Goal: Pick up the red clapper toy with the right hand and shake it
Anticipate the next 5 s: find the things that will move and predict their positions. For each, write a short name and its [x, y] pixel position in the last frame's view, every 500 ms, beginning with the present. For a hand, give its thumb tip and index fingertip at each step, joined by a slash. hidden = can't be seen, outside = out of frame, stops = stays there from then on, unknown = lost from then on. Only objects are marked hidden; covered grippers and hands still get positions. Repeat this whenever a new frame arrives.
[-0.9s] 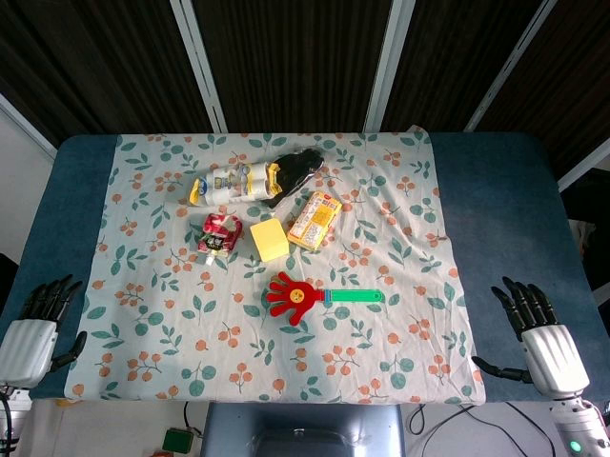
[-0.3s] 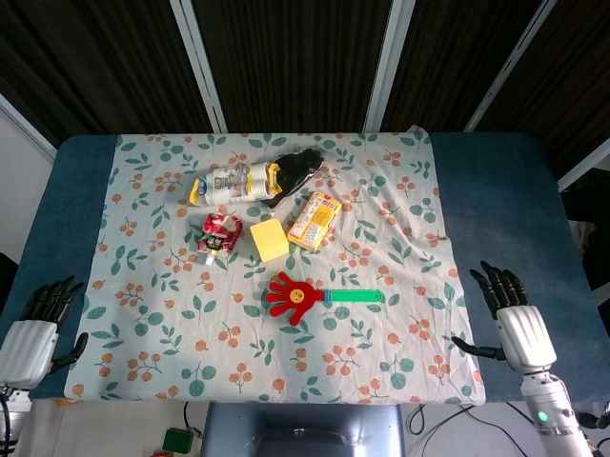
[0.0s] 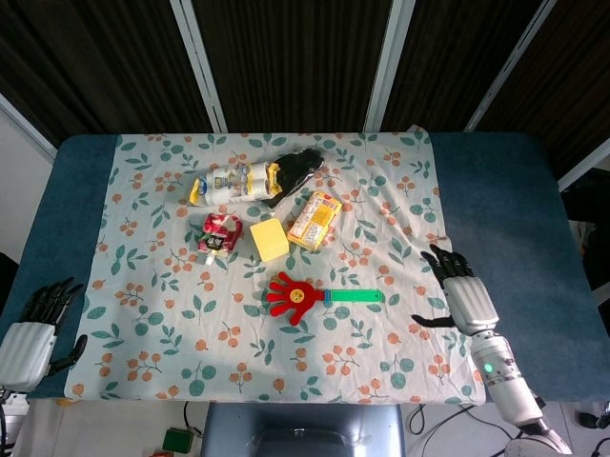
red hand-shaped clapper toy with green handle: [318, 298] [318, 298] [318, 298] [318, 298] [318, 298] [318, 299] [316, 297] [314, 293] [307, 289] [299, 288] [327, 262]
right robot hand: [412, 316]/[421, 252] [367, 304]/[364, 271] [348, 308]/[344, 283] [339, 308]/[337, 288] [338, 308]/[337, 291] [337, 308]/[337, 292] [335, 306]/[336, 292] [332, 303]/[334, 289] [325, 301]/[328, 287] [322, 303]/[323, 287] [348, 290]/[351, 272]

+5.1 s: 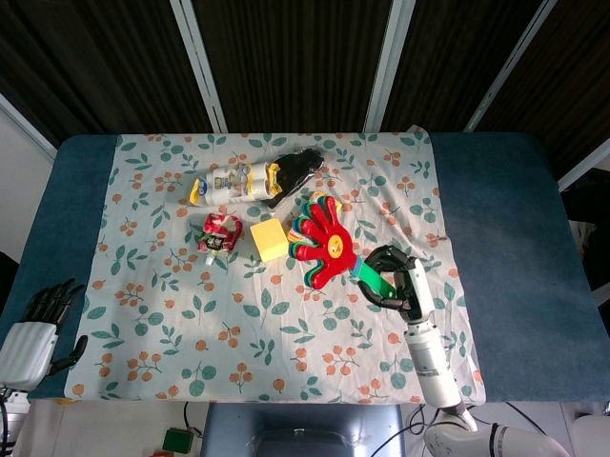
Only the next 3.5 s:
red hand-shaped clapper toy with green handle: [340, 251] [304, 285] [374, 238] [318, 261] [304, 292] [312, 304] [315, 308] [315, 308]
right robot hand: [359, 283]/[363, 266] [328, 301]/[331, 286] [383, 277]/[388, 259] [343, 285]/[348, 271] [329, 304]/[331, 290] [332, 312]/[332, 295] [349, 312]/[345, 260] [431, 322]/[437, 257]

